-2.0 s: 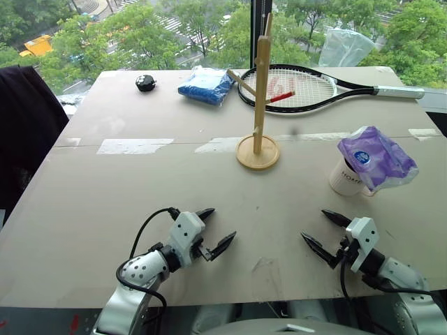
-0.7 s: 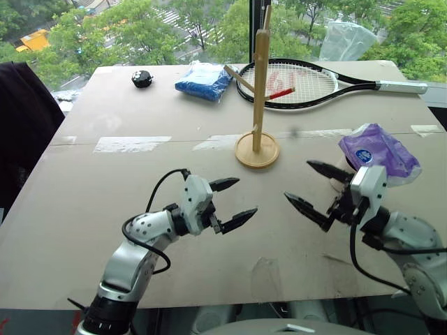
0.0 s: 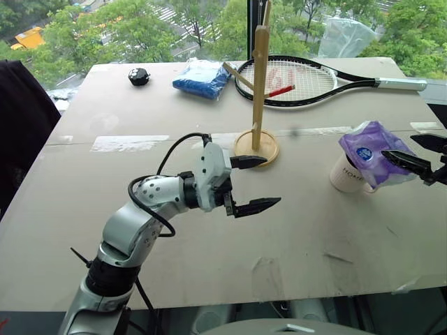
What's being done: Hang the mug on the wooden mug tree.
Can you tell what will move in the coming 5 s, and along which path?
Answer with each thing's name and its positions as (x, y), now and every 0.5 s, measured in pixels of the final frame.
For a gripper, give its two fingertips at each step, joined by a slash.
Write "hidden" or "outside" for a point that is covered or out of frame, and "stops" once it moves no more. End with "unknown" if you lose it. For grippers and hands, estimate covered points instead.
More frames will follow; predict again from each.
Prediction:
purple tissue pack: (378, 154) (376, 157) (375, 158) (377, 154) (404, 140) (440, 157) (446, 176) (446, 181) (446, 181) (446, 181) (444, 172)
pale pink HOME mug: (355, 170) (356, 170) (356, 169) (356, 169) (358, 169) (357, 167) (356, 167) (355, 168) (357, 171) (358, 174) (339, 165)
wooden mug tree: (258, 98) (259, 98) (259, 98) (259, 98) (261, 98) (258, 98) (256, 99) (256, 99) (256, 100) (256, 100) (247, 99)
left gripper: (267, 160)/(281, 198) (274, 159)/(289, 199) (277, 156)/(292, 197) (279, 153)/(294, 194) (284, 151)/(299, 193) (305, 132)/(323, 170) (308, 136)/(325, 173) (309, 145)/(324, 182) (308, 151)/(322, 188) (307, 156)/(321, 193) (266, 154)/(288, 180)
right gripper: (409, 137)/(381, 151) (395, 143)/(370, 154) (383, 148)/(364, 159) (380, 148)/(372, 153) (404, 137)/(400, 139) outside outside (430, 152)/(420, 162) (403, 166)/(395, 174) (375, 181)/(371, 186) (360, 154)/(358, 158)

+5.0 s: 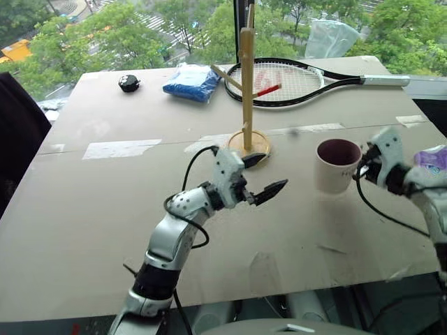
pale pink HOME mug: (339, 165) (308, 122) (287, 115) (279, 111) (278, 107) (278, 104) (284, 100) (274, 110) (265, 123) (270, 123) (274, 123)
wooden mug tree: (247, 99) (250, 98) (249, 96) (249, 95) (249, 95) (249, 94) (248, 94) (250, 96) (254, 98) (256, 98) (259, 99)
left gripper: (266, 154)/(288, 180) (237, 143)/(266, 160) (226, 143)/(258, 160) (221, 145)/(254, 161) (219, 148)/(252, 164) (218, 152)/(251, 167) (220, 149)/(254, 165) (219, 150)/(253, 165) (218, 149)/(253, 165) (218, 161)/(250, 178) (217, 173)/(247, 191)
right gripper: (360, 154)/(358, 158) (320, 91)/(317, 95) (293, 86)/(290, 91) (283, 84)/(280, 88) (285, 82)/(283, 86) (288, 80)/(285, 84) (293, 77)/(291, 82) (280, 75)/(279, 90) (267, 72)/(269, 100) (290, 125)/(286, 150) (313, 178)/(304, 201)

